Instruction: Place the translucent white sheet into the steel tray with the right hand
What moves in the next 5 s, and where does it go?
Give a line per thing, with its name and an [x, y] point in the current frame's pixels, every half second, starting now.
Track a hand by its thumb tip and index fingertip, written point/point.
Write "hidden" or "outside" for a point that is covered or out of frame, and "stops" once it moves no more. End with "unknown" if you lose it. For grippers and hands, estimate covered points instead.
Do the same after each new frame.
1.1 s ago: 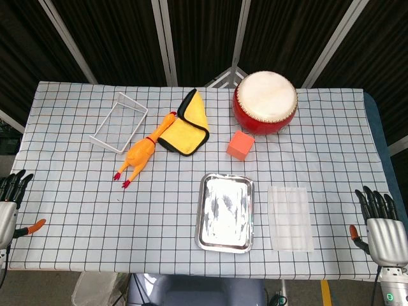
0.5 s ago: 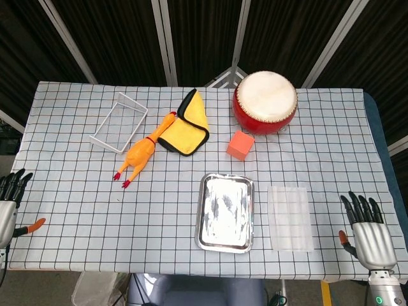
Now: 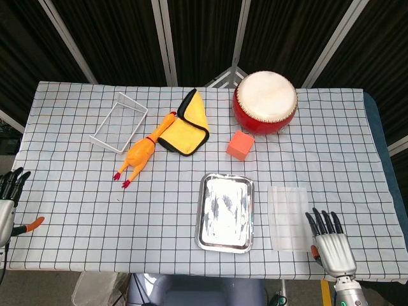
translucent white sheet: [290, 219] [290, 219] [290, 218] [288, 215] [284, 211] [270, 202] [239, 210] [224, 220] [224, 217] [225, 211] [225, 210]
right robot hand: [313, 246]/[307, 213] [316, 251]/[309, 219] [313, 252]/[305, 220] [308, 247]/[302, 219] [300, 239]/[300, 232] [285, 225]/[286, 221] [256, 228]/[257, 225] [244, 238]/[244, 235] [247, 237]/[247, 234] [248, 234]/[247, 228] [248, 234]/[243, 221]

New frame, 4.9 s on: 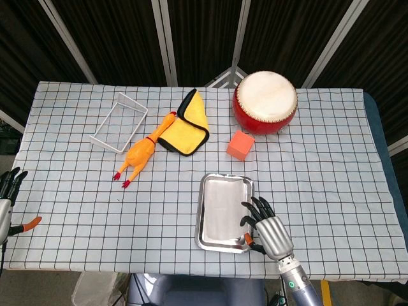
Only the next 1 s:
right robot hand: [246, 234]/[242, 225] [257, 233]/[249, 207] [288, 226]/[280, 200]

